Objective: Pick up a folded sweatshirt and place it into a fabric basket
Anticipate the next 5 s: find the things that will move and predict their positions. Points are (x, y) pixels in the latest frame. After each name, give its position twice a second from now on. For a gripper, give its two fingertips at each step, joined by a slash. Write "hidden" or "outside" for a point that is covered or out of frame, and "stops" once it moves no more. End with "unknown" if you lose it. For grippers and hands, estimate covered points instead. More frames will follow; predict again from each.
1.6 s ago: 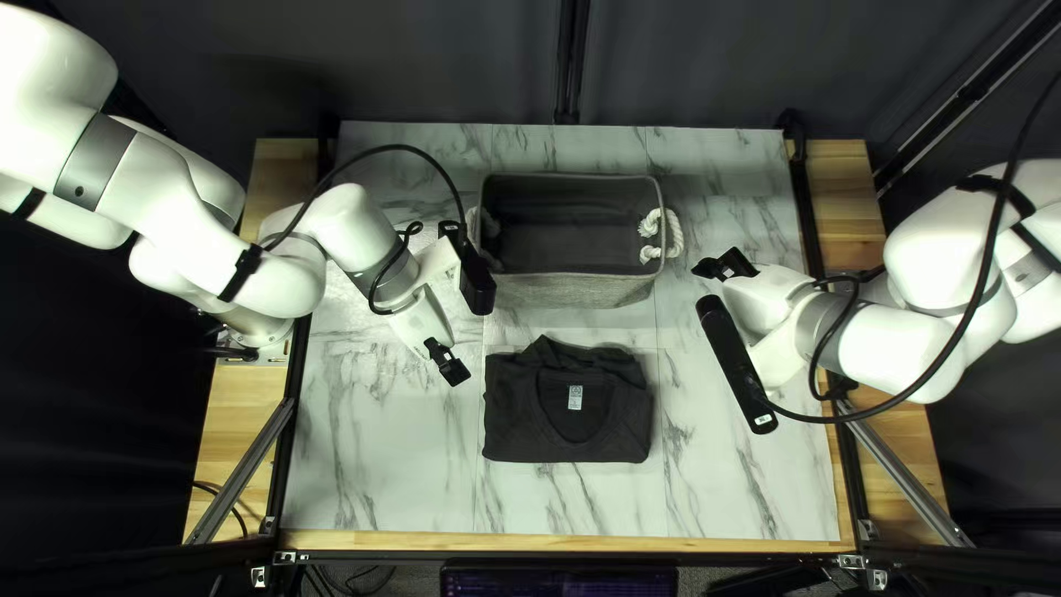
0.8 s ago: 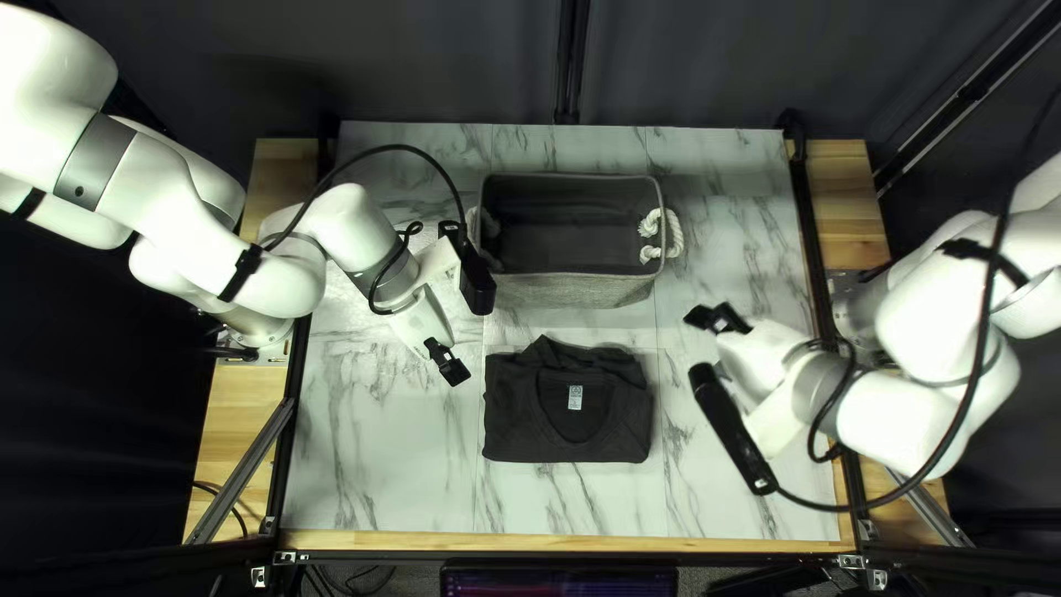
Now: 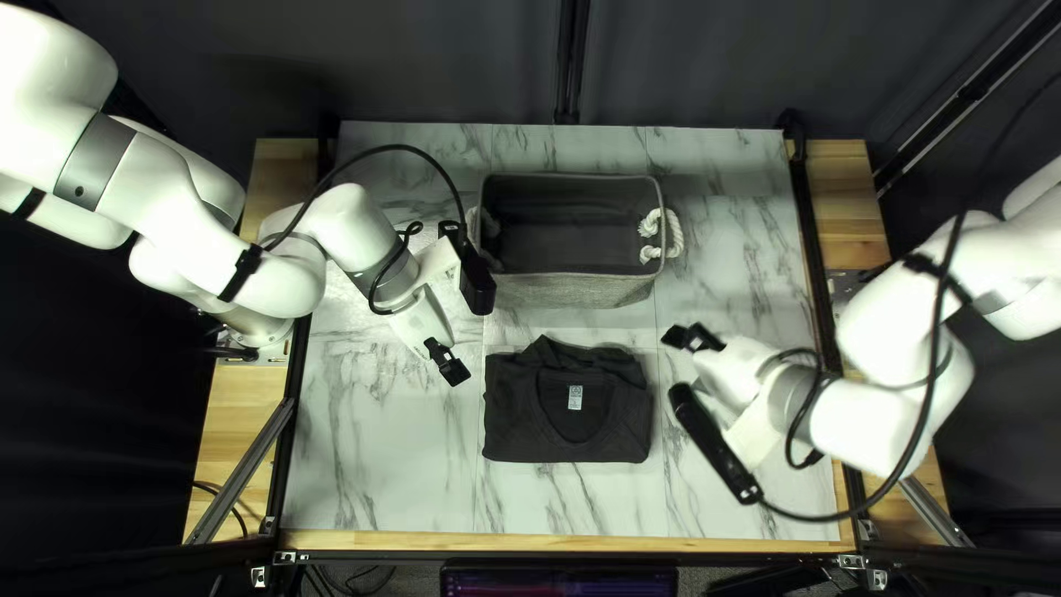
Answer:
right gripper: (690, 328)/(666, 333) (669, 372)/(651, 372) (648, 416)/(635, 411) (632, 439)/(623, 431) (622, 433)/(613, 428) (615, 427)/(609, 424) (616, 428)/(611, 426) (616, 432)/(614, 432) (626, 436)/(625, 436) stops

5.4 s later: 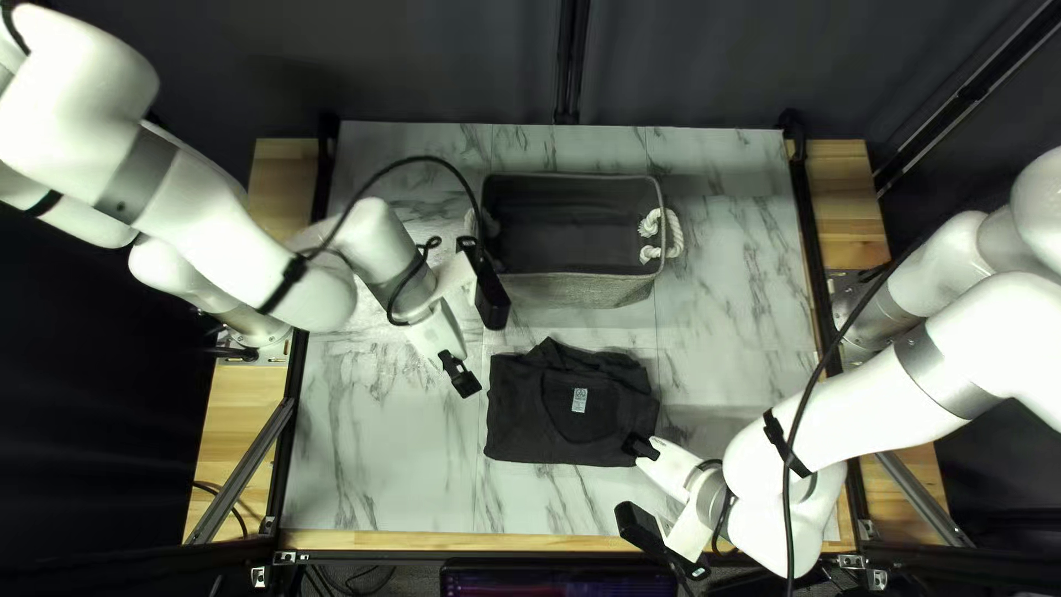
left gripper: (459, 373)/(472, 391) (487, 393)/(497, 408) (487, 394)/(497, 407) (487, 394)/(497, 407) (490, 396)/(499, 407) (494, 397)/(504, 408) stops

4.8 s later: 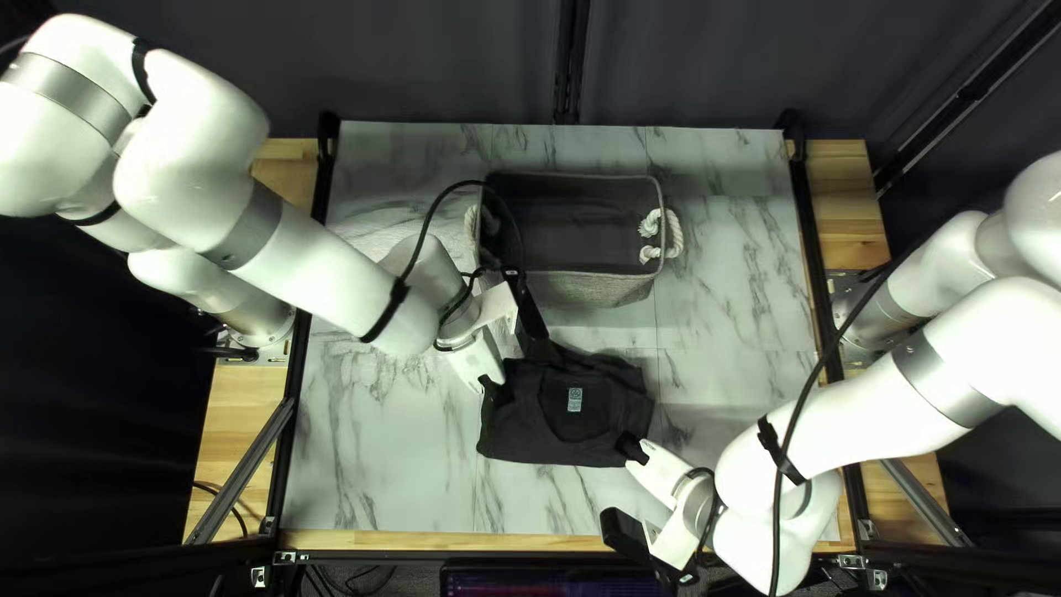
right gripper: (618, 441)/(617, 441) (623, 434)/(621, 434) (616, 438)/(613, 438) (611, 442)/(606, 437) (612, 432)/(606, 426) (612, 420)/(606, 415) (607, 412)/(601, 408) (602, 404)/(596, 401) stops

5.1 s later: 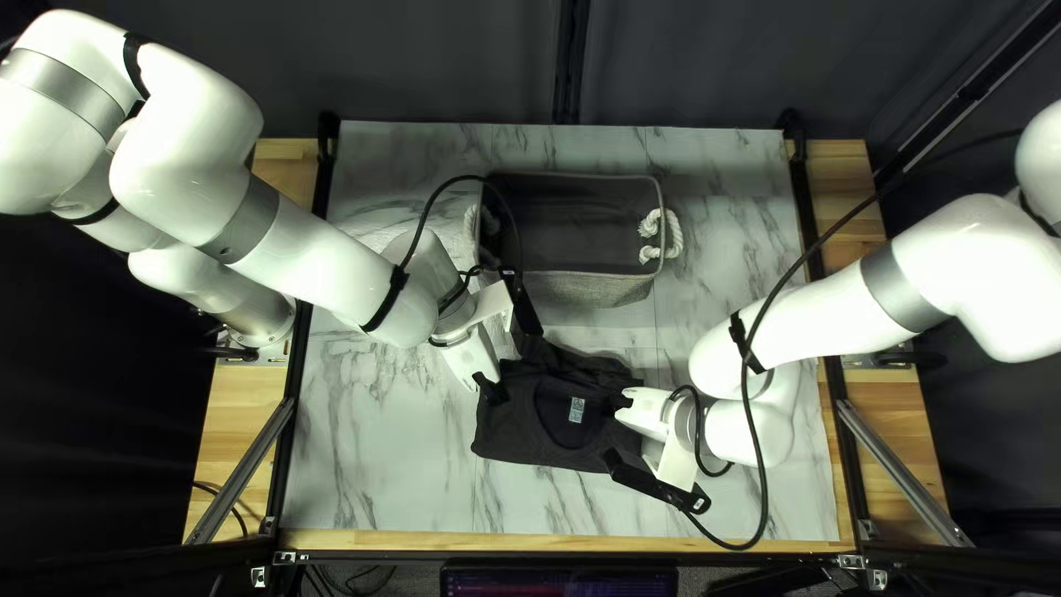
folded black sweatshirt: (560, 411) (559, 403) (562, 337) (575, 228) (575, 215) stops
left gripper: (499, 400)/(501, 403) (489, 392)/(491, 395) (486, 319)/(488, 323) (506, 212)/(508, 215) (511, 199)/(513, 202) (515, 190)/(516, 193) (513, 184)/(517, 193) (510, 179)/(517, 195) (511, 180)/(521, 202) (524, 194)/(532, 217) (480, 218)/(493, 242)
right gripper: (600, 400)/(599, 400) (611, 398)/(610, 398) (619, 334)/(618, 334) (633, 217)/(631, 217) (626, 195)/(625, 196) (619, 177)/(617, 179) (627, 167)/(620, 173) (640, 158)/(627, 171) (653, 153)/(635, 170) (664, 156)/(644, 174) (672, 142)/(652, 163)

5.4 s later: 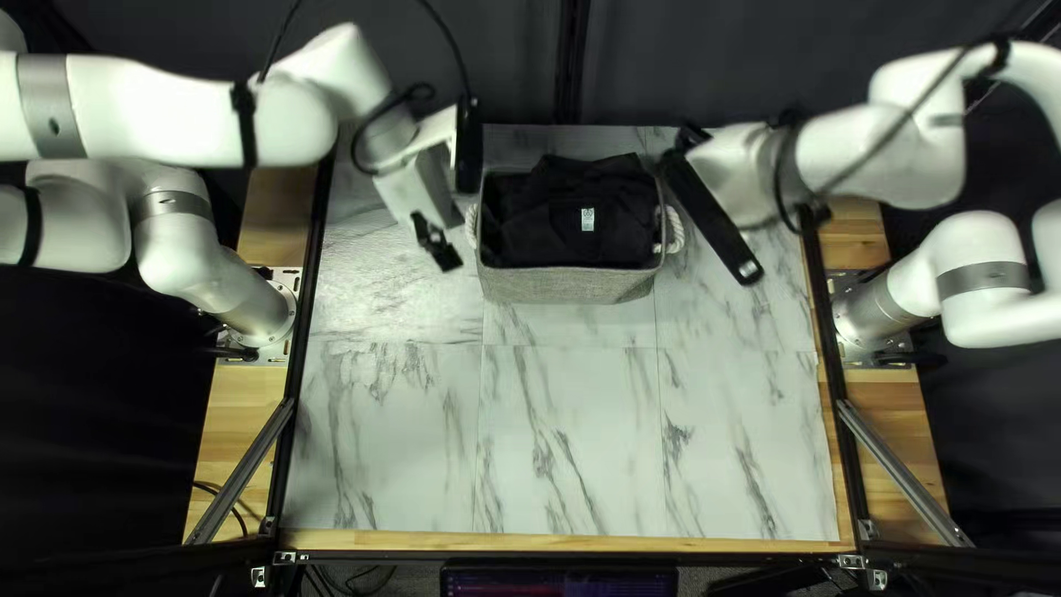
left gripper: (434, 240)/(453, 265) (374, 299)/(402, 314) (327, 274)/(363, 285) (322, 249)/(355, 260) stops
right gripper: (680, 128)/(660, 153) (631, 105)/(625, 143) (624, 117)/(621, 155) (625, 131)/(619, 166) (599, 143)/(596, 174) (585, 143)/(587, 173) (598, 133)/(601, 166) (597, 121)/(600, 154) (586, 127)/(593, 156) (581, 148)/(591, 173) (581, 169)/(591, 190)

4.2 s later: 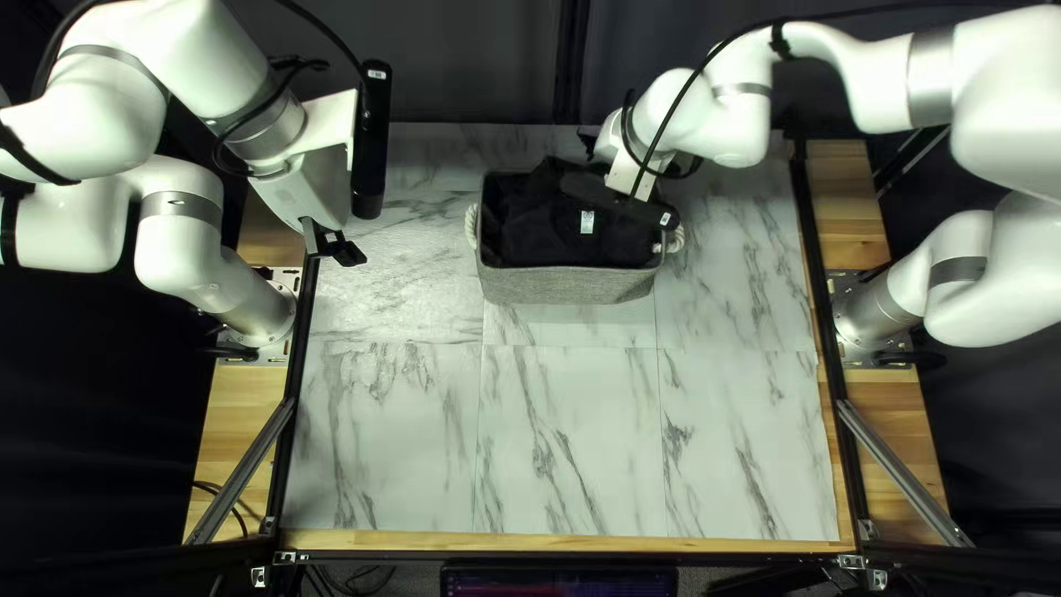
right gripper: (582, 136)/(592, 163) (581, 157)/(591, 180) (580, 177)/(590, 197) (602, 154)/(606, 183) (582, 194)/(589, 214) (566, 206)/(576, 221) (565, 189)/(575, 208) (564, 172)/(574, 195) (559, 176)/(571, 196) (553, 184)/(569, 200) (547, 192)/(566, 205)

